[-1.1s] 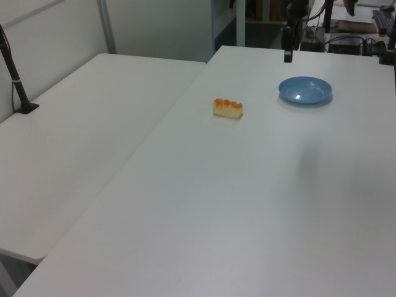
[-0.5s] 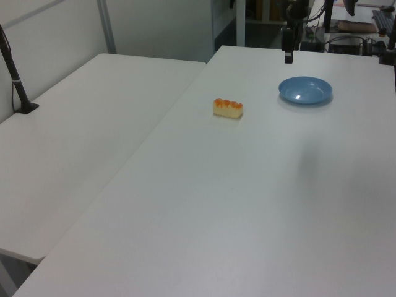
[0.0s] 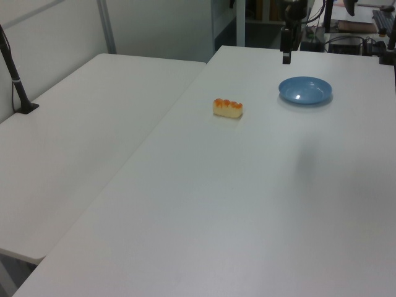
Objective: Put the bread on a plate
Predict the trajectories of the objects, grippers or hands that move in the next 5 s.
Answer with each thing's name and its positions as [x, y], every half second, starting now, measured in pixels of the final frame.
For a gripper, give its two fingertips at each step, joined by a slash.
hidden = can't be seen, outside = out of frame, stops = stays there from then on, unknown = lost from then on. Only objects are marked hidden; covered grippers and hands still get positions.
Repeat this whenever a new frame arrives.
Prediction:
yellow bread with orange top: [228, 108] [228, 108] [228, 108] [228, 108] [226, 102] [253, 89] [289, 82] [302, 90] stops
gripper: [293, 51]/[286, 63] [269, 55]/[259, 66] [240, 81]/[229, 93] [238, 97]/[228, 108] [234, 105]/[229, 110] [256, 79]/[253, 84] [298, 77]/[296, 81] [308, 87]/[305, 95] [310, 74]/[305, 86] [297, 46]/[289, 57] [292, 49]/[287, 60]

